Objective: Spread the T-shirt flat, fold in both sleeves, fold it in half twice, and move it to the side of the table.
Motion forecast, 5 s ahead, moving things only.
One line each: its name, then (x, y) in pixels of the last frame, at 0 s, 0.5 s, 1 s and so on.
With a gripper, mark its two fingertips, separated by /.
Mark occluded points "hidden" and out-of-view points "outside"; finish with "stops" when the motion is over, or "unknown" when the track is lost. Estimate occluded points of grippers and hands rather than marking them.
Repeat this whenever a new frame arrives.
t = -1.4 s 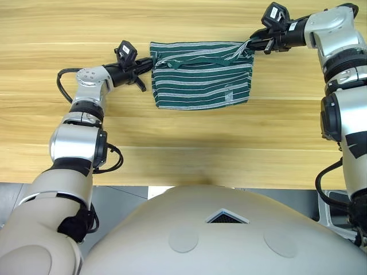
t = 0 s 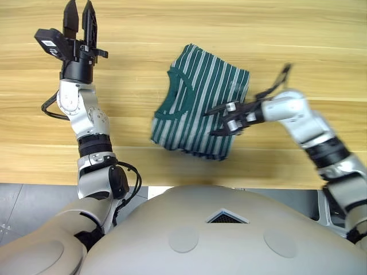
green striped T-shirt: (203, 104) (206, 105) (206, 105) (208, 104) (211, 97) (216, 81) (212, 78) (209, 74) (209, 74) (209, 74) (290, 77)
left gripper: (73, 0)/(89, 0) (130, 75)/(137, 84) (161, 132)/(159, 141) (172, 134)/(171, 139) (176, 109)/(175, 112) (184, 54)/(183, 58) (179, 61)/(178, 66) (158, 44)/(166, 52) (140, 38)/(152, 45) (121, 32)/(138, 37) (113, 36)/(131, 40)
right gripper: (209, 133)/(204, 114) (239, 140)/(238, 119) (237, 151)/(233, 135) (230, 148)/(226, 140) (238, 128)/(236, 125) (260, 87)/(260, 84) (249, 68)/(250, 64) (249, 43)/(263, 20) (229, 60)/(238, 37) (209, 77)/(214, 53) (284, 78)/(290, 67)

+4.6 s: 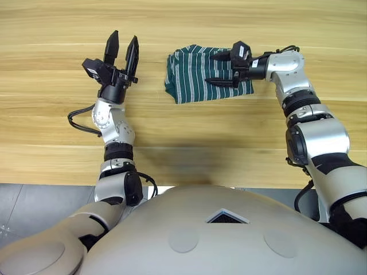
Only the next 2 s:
green striped T-shirt: (209, 74) (311, 78) (353, 80) (352, 77) (350, 76)
left gripper: (117, 30)/(135, 36) (112, 37)/(130, 41) (106, 36)/(125, 38) (106, 32)/(126, 35) (109, 32)/(129, 36)
right gripper: (205, 80)/(209, 57) (304, 78)/(310, 69) (314, 31)/(337, 30) (289, 4)/(322, 2) (285, 10)/(316, 6)

